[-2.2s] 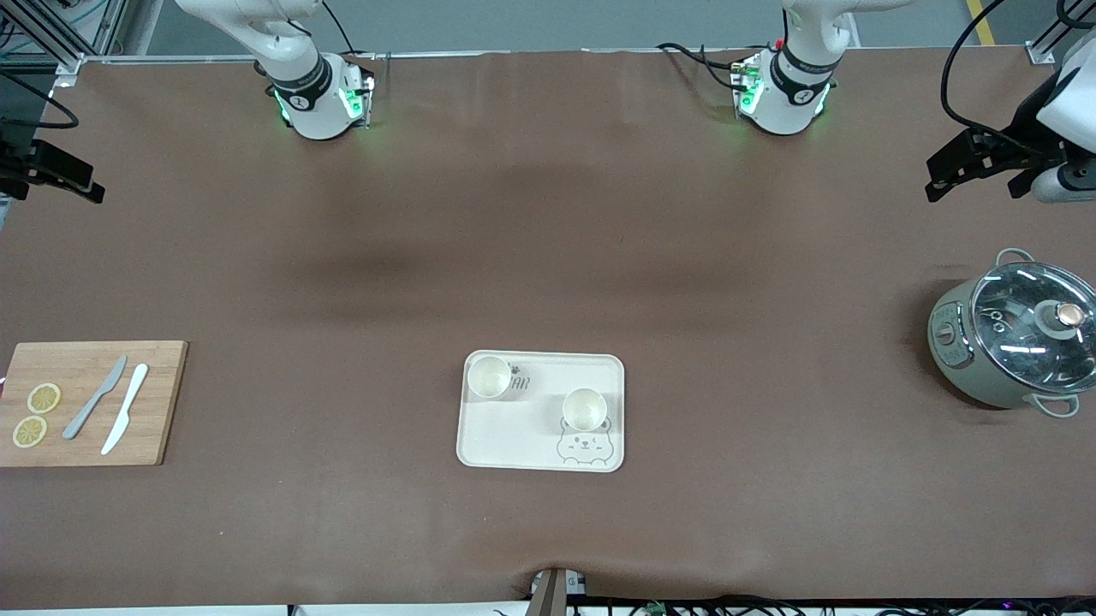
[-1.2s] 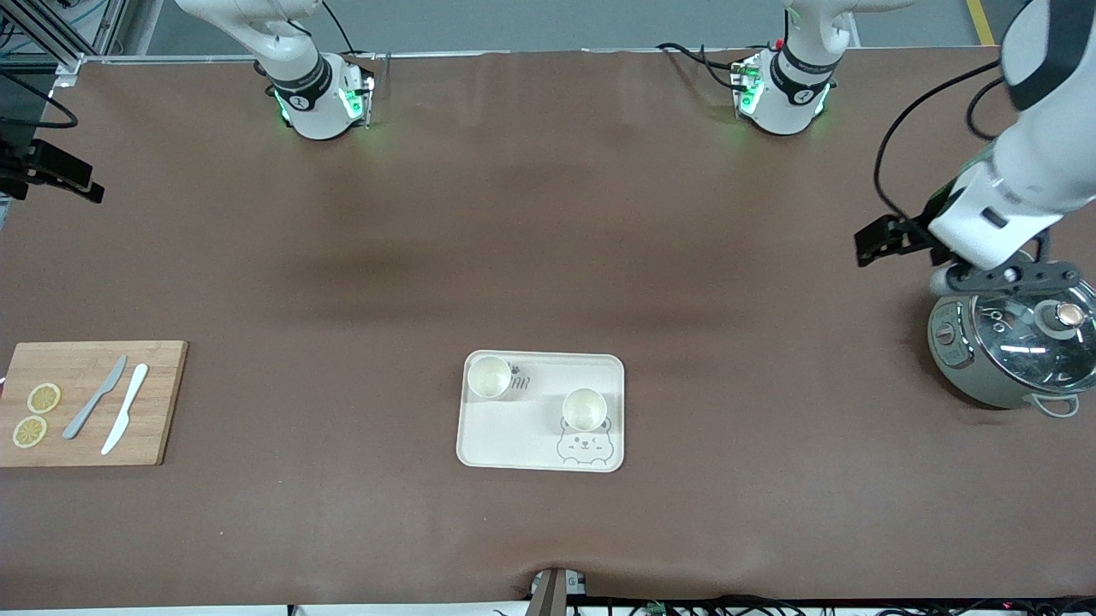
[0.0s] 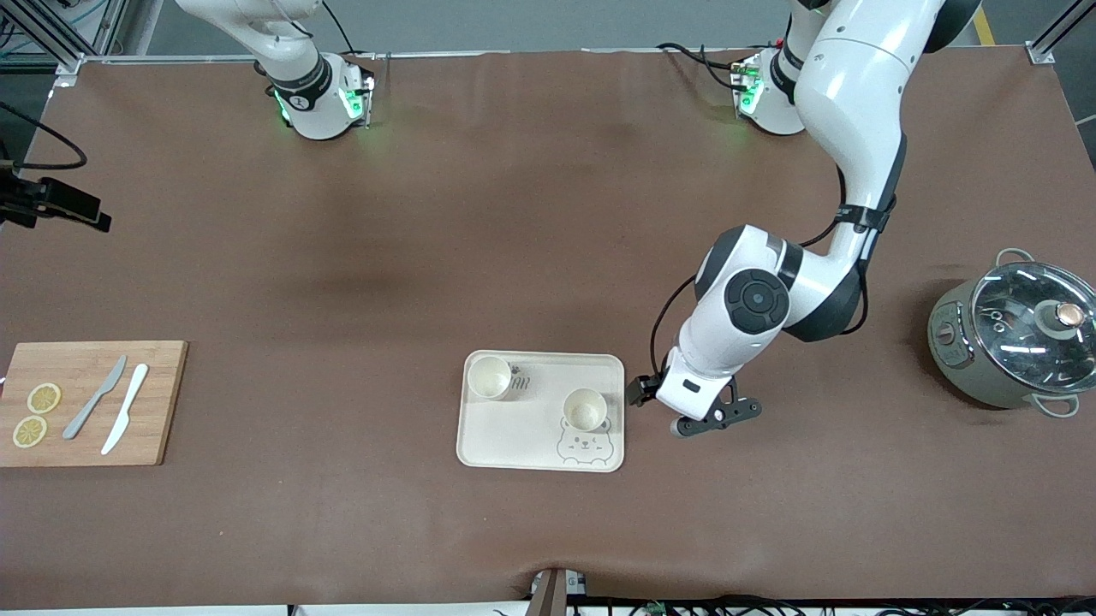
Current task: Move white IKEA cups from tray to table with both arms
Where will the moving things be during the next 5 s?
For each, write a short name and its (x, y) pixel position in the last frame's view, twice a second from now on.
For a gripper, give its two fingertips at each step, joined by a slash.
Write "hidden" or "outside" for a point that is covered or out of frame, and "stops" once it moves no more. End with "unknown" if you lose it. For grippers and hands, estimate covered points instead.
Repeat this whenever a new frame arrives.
white cup: (491, 378) (491, 378) (491, 378) (491, 378) (491, 378) (491, 378) (491, 378) (491, 378) (474, 378) (402, 369) (297, 350)
white cup: (584, 411) (584, 411) (584, 411) (584, 407) (601, 404) (649, 400) (708, 385) (747, 379) (758, 378) (764, 374) (771, 371)
robot's left gripper: (638, 401)/(686, 388) (623, 414)/(666, 403) (593, 404)/(625, 396) (596, 404)/(608, 402) (602, 411)/(604, 411) (680, 385)/(682, 384) (741, 362)/(742, 361) (757, 374)/(758, 374) (774, 372)/(775, 371) (779, 368)/(781, 367) (782, 375)/(807, 362)
robot's right gripper: (39, 222)/(107, 226) (94, 284)/(156, 286) (175, 319)/(228, 326) (261, 329)/(311, 347) (340, 339)/(384, 363) (404, 353)/(443, 380) (446, 354)/(484, 379) (462, 358)/(485, 373) (471, 366)/(471, 366) (385, 363)/(386, 364) (272, 343)/(273, 343)

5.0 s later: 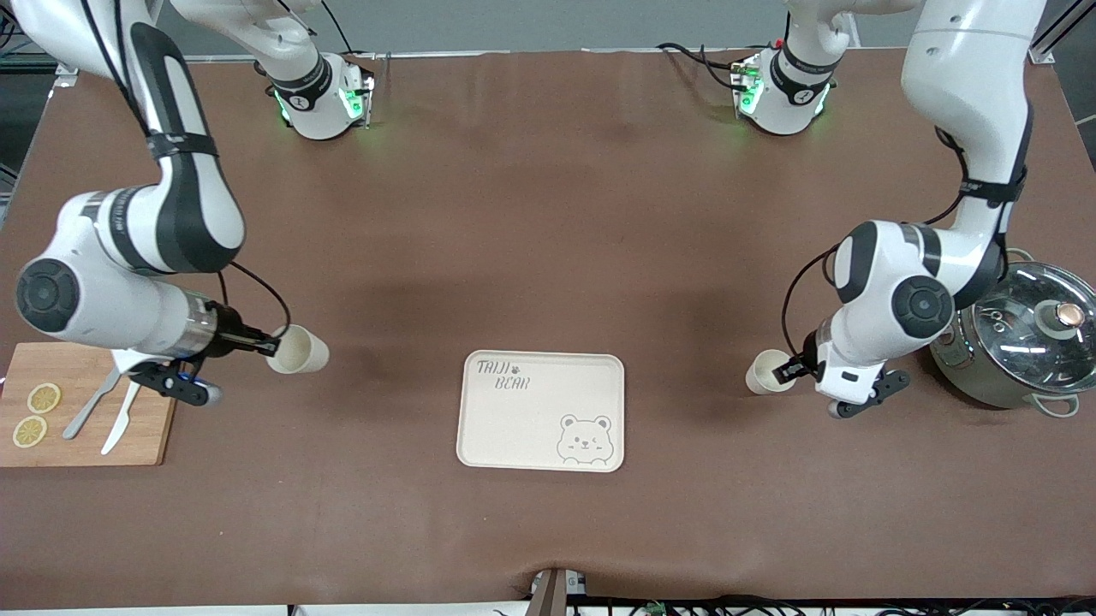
white cup: (298, 351) (277, 337) (259, 325) stops
robot's left gripper: (781, 375)/(804, 363) (846, 383)/(894, 363) (947, 346)/(1006, 331) (1003, 281)/(1073, 266) (982, 224)/(1053, 210) (982, 219)/(1053, 204) (995, 217)/(1067, 201) (982, 211)/(1053, 196) (973, 208)/(1044, 194) (960, 208)/(1032, 196) (958, 202)/(1029, 190)
robot's right gripper: (277, 344)/(278, 344) (223, 328)/(224, 328) (238, 321)/(239, 321) (226, 315)/(247, 318) (154, 327)/(202, 329) (101, 315)/(163, 311) (66, 293)/(133, 289) (44, 211)/(110, 215) (39, 201)/(105, 206) (27, 200)/(96, 207) (25, 200)/(95, 207)

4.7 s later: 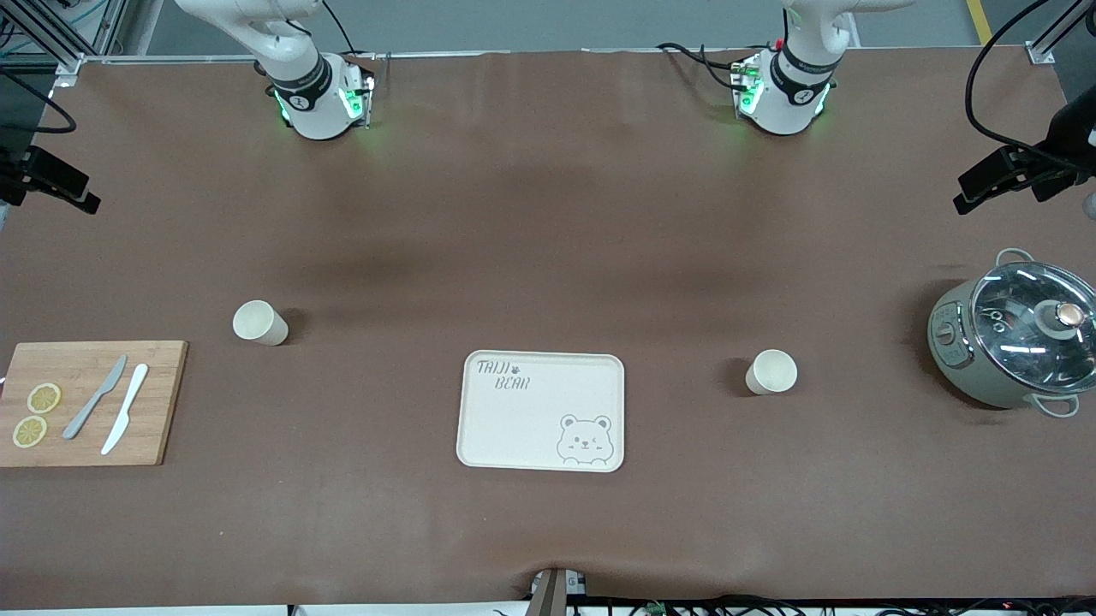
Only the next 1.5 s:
robot's left gripper: (960, 208)/(1032, 196) (950, 197)/(1022, 186) (923, 196)/(995, 188) (944, 195)/(1016, 186)

